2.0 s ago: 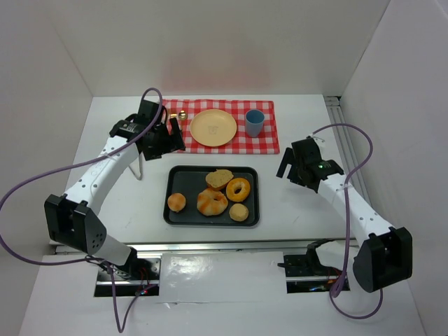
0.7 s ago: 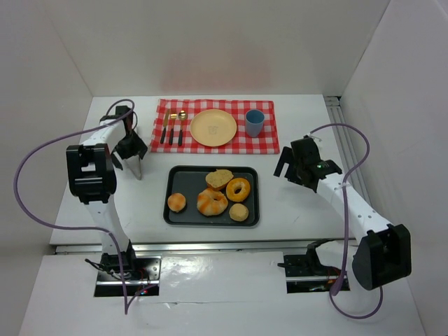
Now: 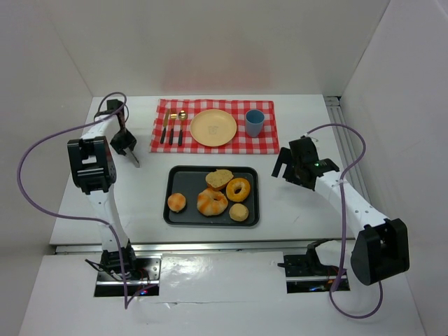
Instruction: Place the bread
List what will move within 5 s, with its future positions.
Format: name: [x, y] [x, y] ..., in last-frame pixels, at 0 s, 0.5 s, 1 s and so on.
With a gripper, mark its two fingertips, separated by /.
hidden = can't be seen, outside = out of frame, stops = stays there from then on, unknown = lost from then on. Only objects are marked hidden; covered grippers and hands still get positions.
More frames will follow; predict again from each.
metal tongs: [129, 151] [148, 151] [177, 162] [187, 174] [194, 182] [192, 177] [187, 145] [197, 134] [198, 123] [172, 170] [165, 201]
bread slice: [219, 179] [219, 179] [219, 179] [220, 179] [221, 179] [220, 174] [214, 136] [216, 129] stops
robot's left gripper: [124, 154]/[132, 149] [134, 127]/[137, 125] [171, 169]/[185, 170] [178, 183]/[192, 183] [187, 192]/[197, 189] [188, 183]/[193, 182] [183, 150]/[188, 148] [194, 141]/[199, 139] [189, 131]/[202, 127] [161, 175]/[176, 175] [152, 207]/[168, 207]

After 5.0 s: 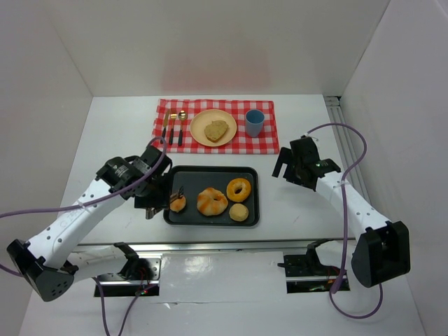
metal tongs: [165, 202] [168, 210] [172, 209] [180, 170] [197, 123] [198, 120] [202, 123] [214, 180] [213, 191] [209, 173] [204, 138]
small orange-topped bun: [176, 202] [177, 202] [179, 202] [190, 157] [199, 116] hidden hidden [202, 121] [202, 121] [202, 121] hidden
smooth golden bagel: [238, 190] [238, 190] [238, 190] [238, 190] [238, 190] [238, 190] [238, 190] [238, 190] [239, 190] [235, 168] [220, 131]
robot's left gripper: [152, 207]/[168, 207] [157, 216]/[172, 216] [163, 215]/[176, 216] [177, 185]/[182, 185] [196, 123]/[201, 122] [193, 130]/[206, 128] [192, 130]/[207, 130] [204, 190]/[217, 194] [206, 195]/[215, 198] [207, 184]/[211, 186] [197, 142]/[201, 142]

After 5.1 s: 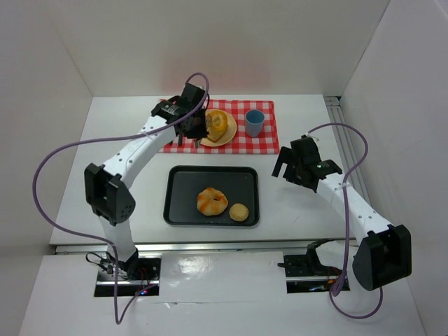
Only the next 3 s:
metal tongs: [202, 129] [200, 124] [186, 114] [135, 136] [135, 145] [139, 153] [139, 153]
robot's left gripper: [201, 136]/[205, 136] [198, 132]/[209, 131] [176, 116]/[188, 114] [130, 142]/[142, 138] [124, 150]/[143, 142] [138, 144]/[159, 137] [148, 157]/[168, 151]

